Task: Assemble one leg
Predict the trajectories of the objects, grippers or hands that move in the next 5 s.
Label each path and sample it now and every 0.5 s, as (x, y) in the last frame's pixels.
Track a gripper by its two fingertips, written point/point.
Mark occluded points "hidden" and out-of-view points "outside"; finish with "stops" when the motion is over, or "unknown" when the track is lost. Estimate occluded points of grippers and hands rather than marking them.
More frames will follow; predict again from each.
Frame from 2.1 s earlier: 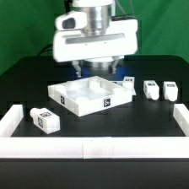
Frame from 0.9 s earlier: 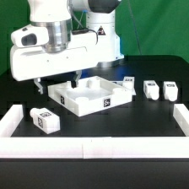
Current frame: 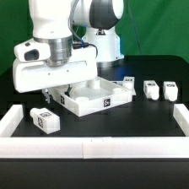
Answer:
white square tabletop: (89, 95) (92, 97) (94, 98) (96, 99) (100, 101) (108, 107) (116, 114) (136, 122) (144, 124) (145, 124) (145, 124)
gripper: (50, 102)/(65, 99) (56, 101)/(58, 100) (57, 100)/(59, 100) (59, 99)/(61, 99) (65, 97)/(68, 97) (78, 110)/(80, 110) (78, 112)/(81, 112) (101, 120)/(103, 120) (102, 124)/(105, 124) (85, 119)/(112, 118) (75, 104)/(107, 101)

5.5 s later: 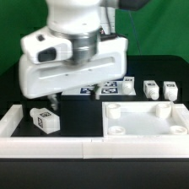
white table leg: (45, 120) (45, 120) (45, 120) (45, 120) (45, 120) (45, 120) (45, 120) (44, 120) (50, 107) (72, 86) (97, 75)
gripper: (55, 107)/(84, 99) (38, 114)/(65, 102) (42, 118)/(70, 108) (46, 120)/(74, 108) (31, 129)/(59, 117) (29, 129)/(57, 117) (30, 128)/(58, 119) (38, 125)/(51, 121) (41, 121)/(53, 118) (63, 90)/(77, 88) (79, 76)/(95, 76)

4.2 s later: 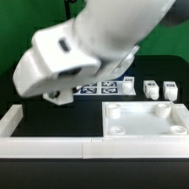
white table leg: (58, 92) (82, 81) (104, 75) (115, 79) (139, 82) (160, 86) (167, 90) (174, 93) (171, 95) (167, 98) (173, 103)
gripper: (49, 102)/(62, 99) (60, 89)/(74, 87) (102, 65)/(119, 64) (104, 71)/(122, 70) (151, 73)/(169, 72) (153, 73)/(170, 72) (163, 80)/(180, 79) (163, 76)/(180, 75) (163, 84)/(180, 83) (160, 84)/(176, 84) (175, 87)/outside

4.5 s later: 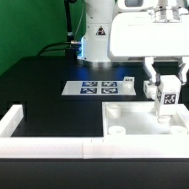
white table leg: (167, 98) (173, 103) (178, 107) (182, 111) (182, 112) (181, 111) (180, 111) (180, 110) stops
gripper: (160, 84)/(176, 84) (175, 87)/outside (173, 90)/(187, 90) (175, 98)/outside (174, 98)/outside (172, 99)/outside (165, 100)/outside (167, 98)/outside (165, 100)/outside (160, 102)/outside (169, 100)/(186, 101)

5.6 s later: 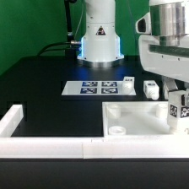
gripper: (175, 100)/(186, 104) (172, 99)/outside (164, 104)/outside (163, 105)/outside (174, 105)/outside (179, 103)/outside (180, 104)/outside (170, 103)/outside (167, 109)/outside (177, 109)/outside (176, 109)/outside

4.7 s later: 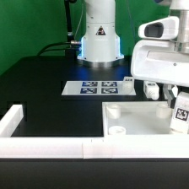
gripper: (177, 109)/outside (175, 109)/(185, 114) (176, 108)/(185, 115) (163, 107)/outside (160, 110)/outside (166, 111)/outside (172, 109)/(187, 112) (179, 109)/(187, 115) (177, 107)/(187, 117) (163, 107)/outside (162, 109)/outside

